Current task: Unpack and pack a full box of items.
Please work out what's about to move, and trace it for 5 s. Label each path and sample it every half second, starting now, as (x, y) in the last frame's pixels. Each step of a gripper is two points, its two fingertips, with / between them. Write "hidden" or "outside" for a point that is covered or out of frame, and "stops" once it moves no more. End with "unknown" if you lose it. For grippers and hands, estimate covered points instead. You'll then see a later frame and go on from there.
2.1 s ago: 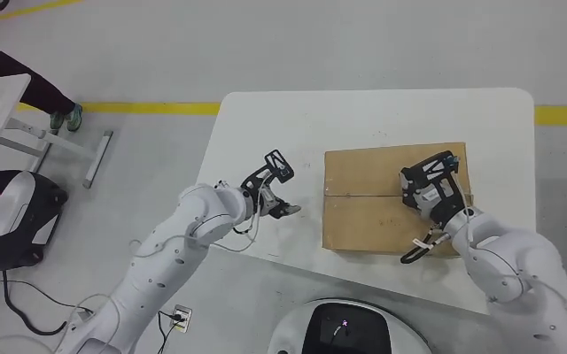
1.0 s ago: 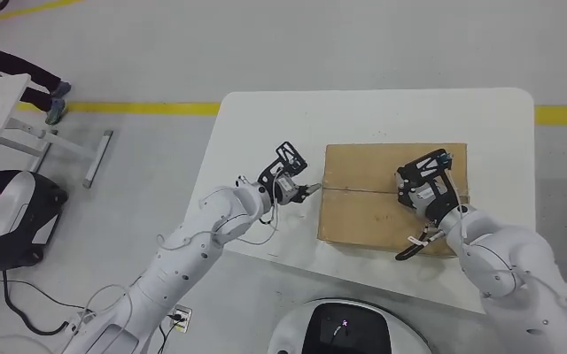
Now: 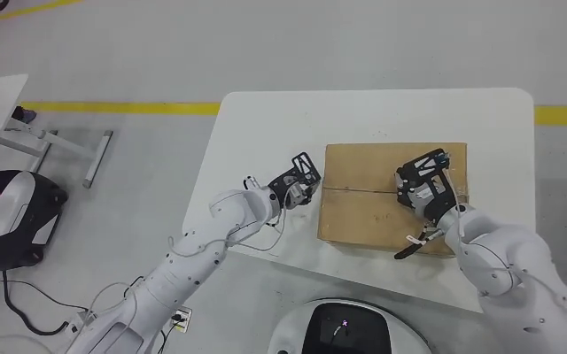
brown cardboard box: (393, 199) (393, 199) (393, 199) (393, 199) (391, 196) (387, 190) (385, 189) stops
left gripper: (315, 178)/(320, 181) (306, 168)/(312, 174) (307, 181)/(320, 205) (315, 183)/(321, 196) (312, 177)/(317, 182) (302, 165)/(308, 170) (293, 162)/(305, 169) (284, 161)/(305, 172) (276, 160)/(305, 174) (272, 152)/(308, 168) (277, 140)/(305, 149)
right gripper: (395, 175)/(400, 172) (393, 175)/(399, 172) (392, 175)/(398, 172) (392, 175)/(397, 172) (390, 177)/(396, 173) (388, 179)/(394, 176) stops

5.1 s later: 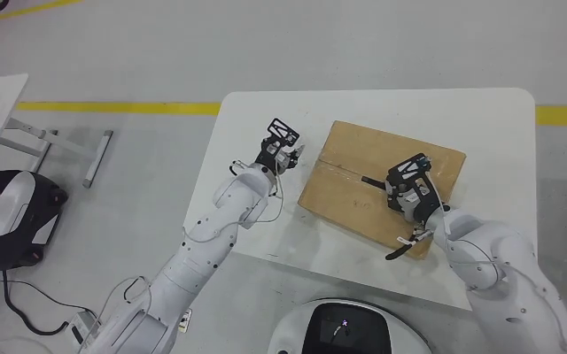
clear tape strip: (307, 159) (308, 154) (311, 149) (312, 148) (312, 146) (313, 145) (309, 146) (309, 146) (311, 144) (317, 139) (335, 118)
left gripper: (277, 137)/(305, 145) (271, 127)/(314, 142) (271, 116)/(320, 130) (277, 108)/(325, 132) (283, 100)/(330, 134) (289, 92)/(335, 135) (274, 114)/(308, 156) (277, 118)/(304, 161) (286, 114)/(309, 154) (297, 99)/(325, 138) (300, 82)/(336, 124)

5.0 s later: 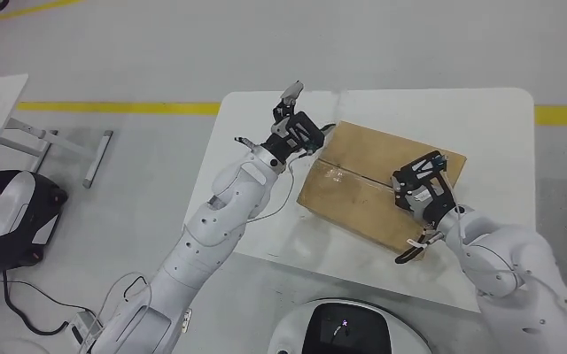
clear tape strip: (335, 118) (336, 129) (333, 131) (333, 131) (328, 134) (319, 134) (312, 121) (322, 118) (327, 131) (321, 142) (311, 143)
left gripper: (300, 82)/(336, 124) (320, 96)/(353, 142) (297, 126)/(330, 145) (302, 131)/(333, 143) (312, 133)/(336, 139) (318, 130)/(328, 134) (313, 124)/(317, 129) (324, 127)/(331, 132) (331, 134)/(343, 140) (320, 136)/(331, 151) (297, 131)/(298, 168)

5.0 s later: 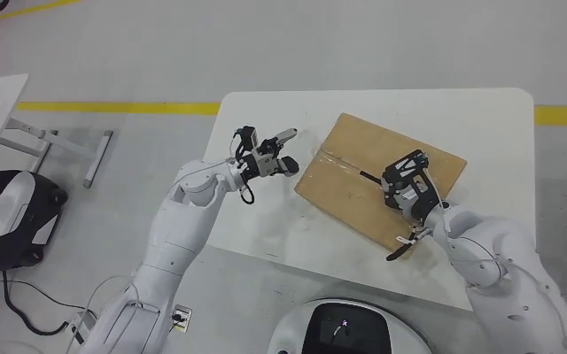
clear tape strip: (311, 143) (310, 142) (310, 140) (311, 132) (318, 137) (328, 151) (338, 165) (345, 169) stops
left gripper: (297, 131)/(298, 168) (303, 122)/(308, 158) (310, 117)/(316, 147) (318, 123)/(318, 134) (323, 111)/(324, 134) (341, 118)/(341, 143) (360, 126)/(359, 151) (380, 136)/(374, 161) (407, 141)/(392, 163) (348, 131)/(325, 135) (305, 127)/(274, 120)
right gripper: (382, 180)/(387, 176) (382, 180)/(387, 176) (382, 180)/(387, 176) (380, 180)/(386, 176) (378, 181)/(385, 177) (379, 181)/(392, 175) (380, 181)/(399, 173) (409, 185)/(435, 174) (439, 189)/(472, 180) (418, 180)/(435, 174) (386, 179)/(400, 170)

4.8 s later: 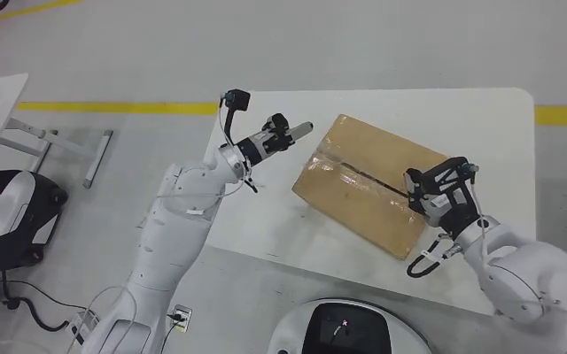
left gripper: (313, 126)/(284, 119) (292, 129)/(258, 121) (293, 131)/(258, 122) (307, 136)/(269, 126) (315, 133)/(278, 122) (311, 127)/(273, 119) (300, 121)/(262, 115) (288, 121)/(248, 114) (281, 131)/(242, 120) (273, 130)/(234, 121) (265, 127)/(226, 121)
right gripper: (405, 174)/(412, 171) (359, 186)/(382, 169) (368, 180)/(374, 174) (385, 182)/(391, 178) (394, 189)/(400, 184) (397, 191)/(406, 182) (399, 189)/(421, 172) (413, 163)/(420, 159) (394, 159)/(400, 156) (343, 158)/(349, 155) (327, 158)/(334, 154)

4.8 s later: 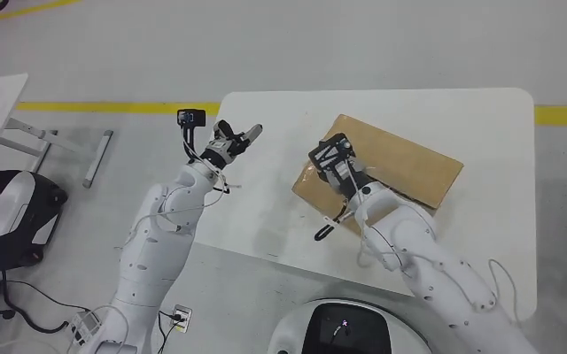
left gripper: (261, 126)/(222, 121) (270, 129)/(231, 122) (278, 132)/(239, 123) (285, 135)/(246, 123) stops
right gripper: (317, 155)/(323, 150) (343, 163)/(349, 159) (368, 171)/(375, 168) (390, 177)/(397, 174) (378, 166)/(384, 164) (332, 155)/(339, 152) (349, 162)/(356, 160) (360, 163)/(366, 161) (366, 162)/(372, 160) (373, 161)/(379, 159) (383, 164)/(390, 162)

